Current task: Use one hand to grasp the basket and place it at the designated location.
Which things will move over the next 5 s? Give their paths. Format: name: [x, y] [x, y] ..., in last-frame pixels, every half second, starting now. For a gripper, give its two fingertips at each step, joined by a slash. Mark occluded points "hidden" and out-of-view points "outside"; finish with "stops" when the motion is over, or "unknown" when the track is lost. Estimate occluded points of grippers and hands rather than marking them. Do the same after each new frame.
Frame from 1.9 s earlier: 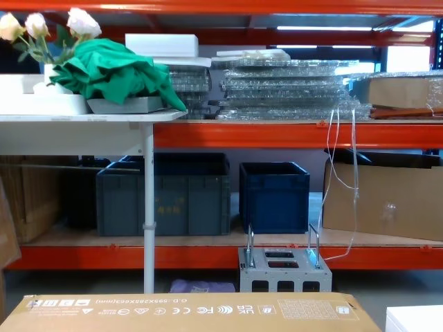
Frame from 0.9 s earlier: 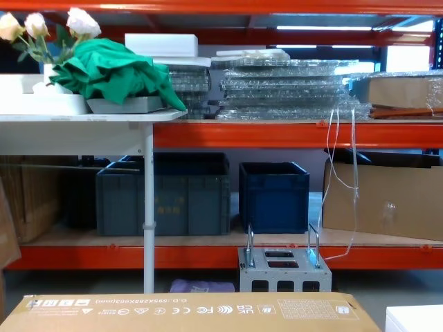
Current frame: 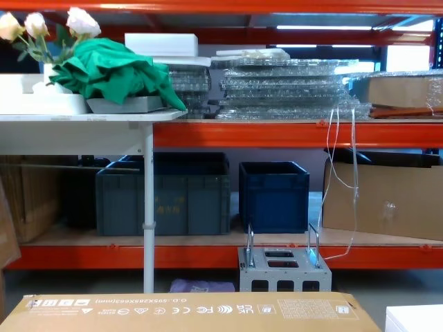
clear plastic basket with red handle: hidden hidden hidden hidden [433, 198] [413, 211] [396, 217] [379, 223] [361, 228] [350, 231] [342, 242]
black robot gripper: outside outside outside outside outside outside outside outside outside [435, 137]/[437, 140] [427, 160]/[431, 163]

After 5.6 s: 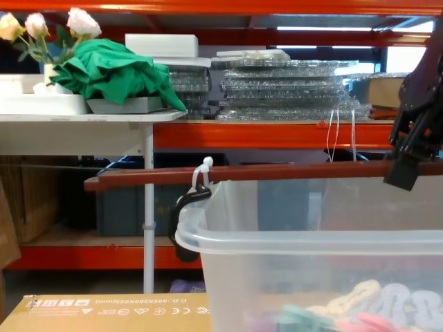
clear plastic basket with red handle: [324, 250] [307, 256] [293, 270] [281, 286] [278, 302] [281, 312] [284, 320] [285, 322] [287, 320] stops
black robot gripper: [395, 182]/[398, 186] [380, 201]/[383, 207] [362, 238]/[366, 244] [343, 277]/[348, 285] [329, 315]/[334, 320] [330, 331]/[336, 331] [341, 331]/[347, 331] [346, 331]/[358, 331] [346, 331]/[374, 331] [345, 313]/[376, 331] [350, 260]/[372, 298]

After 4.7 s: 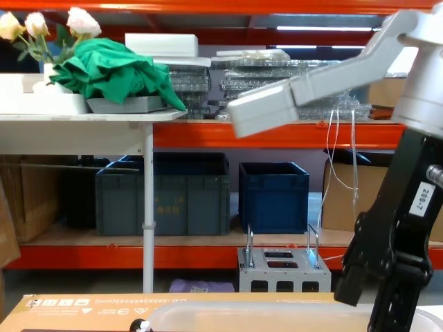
black robot gripper: [345, 301]/[372, 331] [354, 233]/[371, 275] [366, 187]/[385, 214] [366, 194]/[389, 226] [366, 201]/[393, 237] [363, 219]/[394, 263] [342, 273]/[371, 320] [321, 281]/[347, 331] [306, 284]/[330, 331] [295, 304]/[328, 331] [304, 322]/[341, 331]

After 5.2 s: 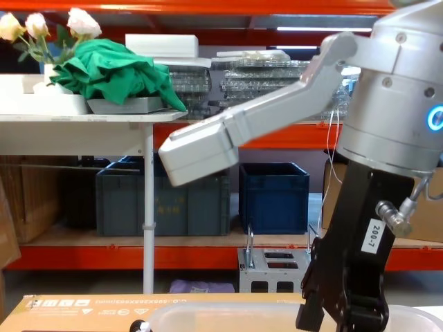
clear plastic basket with red handle: [291, 320] [291, 320] [291, 320] [290, 319] [287, 316] [284, 313] [299, 293] [314, 273] [330, 253] [350, 238] [370, 220]
black robot gripper: [307, 329]/[346, 331] [311, 331]/[348, 331] [316, 331]/[342, 331] [324, 331]/[335, 331] [324, 331]/[333, 331] [324, 331]/[331, 331] [342, 287]/[346, 288] [360, 243]/[362, 244] [379, 198]/[377, 201] [399, 172]/[397, 175] [429, 155]/[427, 158]

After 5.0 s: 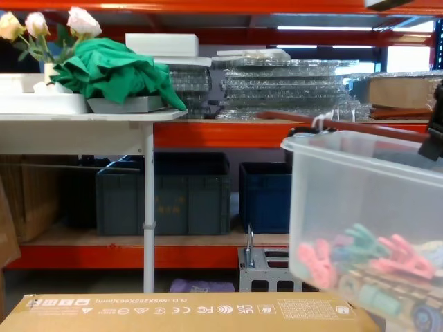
clear plastic basket with red handle: [370, 220] [402, 208] hidden hidden hidden hidden hidden hidden hidden hidden hidden

